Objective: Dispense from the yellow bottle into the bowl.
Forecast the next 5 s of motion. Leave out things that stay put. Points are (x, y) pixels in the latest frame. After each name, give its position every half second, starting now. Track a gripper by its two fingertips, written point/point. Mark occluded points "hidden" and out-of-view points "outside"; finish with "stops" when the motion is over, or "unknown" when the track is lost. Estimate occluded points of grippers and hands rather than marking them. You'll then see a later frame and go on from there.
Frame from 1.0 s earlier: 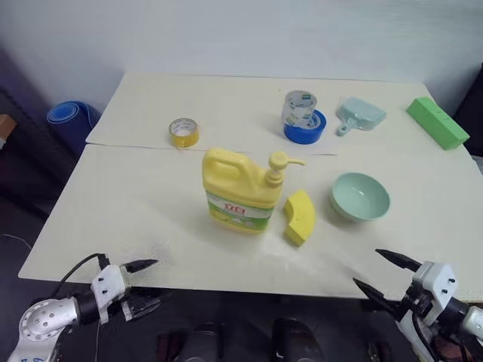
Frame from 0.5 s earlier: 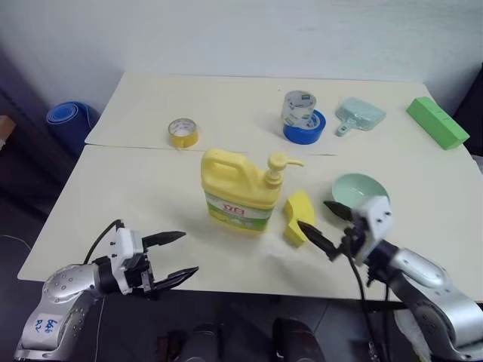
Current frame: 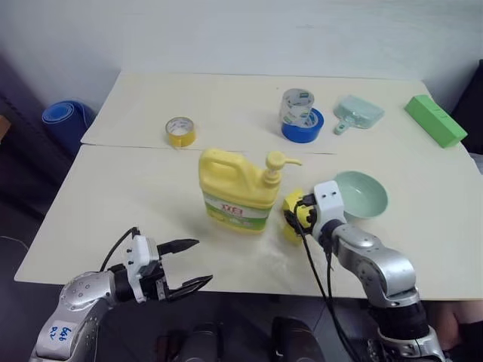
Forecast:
yellow curved foam block: (298, 216) (354, 196) (411, 176) (449, 195) (457, 219) stops
green bowl: (360, 197) (360, 197) (360, 197) (360, 197) (360, 197) (361, 197) (353, 192) (339, 184) (334, 176) (332, 173) (331, 182)
left gripper: (199, 241)/(214, 276) (210, 224)/(225, 259) (221, 206)/(236, 243) (229, 203)/(243, 240) (231, 202)/(244, 239) (232, 191)/(244, 230) (260, 161)/(267, 187) (303, 140)/(305, 142) (310, 145)/(313, 148) (309, 152)/(311, 155) (301, 146)/(303, 149)
right gripper: (285, 214)/(301, 201) (342, 188)/(361, 179) (399, 161)/(422, 157) (393, 188)/(415, 176) (346, 219)/(366, 198) (335, 215)/(348, 202) (330, 210)/(338, 205) (319, 212)/(326, 203) (313, 205)/(322, 195) (311, 204)/(319, 194) (311, 210)/(319, 201)

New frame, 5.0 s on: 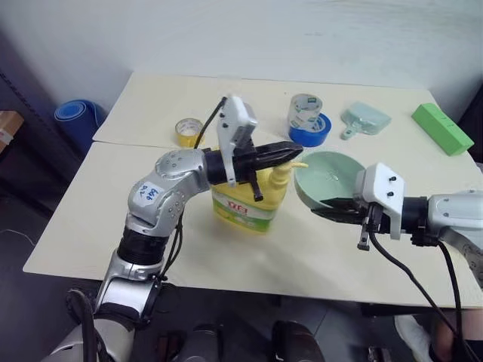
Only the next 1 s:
green bowl: (331, 182) (359, 209) (365, 212)
left gripper: (301, 146)/(303, 149) (228, 159)/(229, 162) (183, 220)/(191, 243)
right gripper: (311, 210)/(319, 201) (336, 226)/(343, 222) (336, 253)/(353, 219)

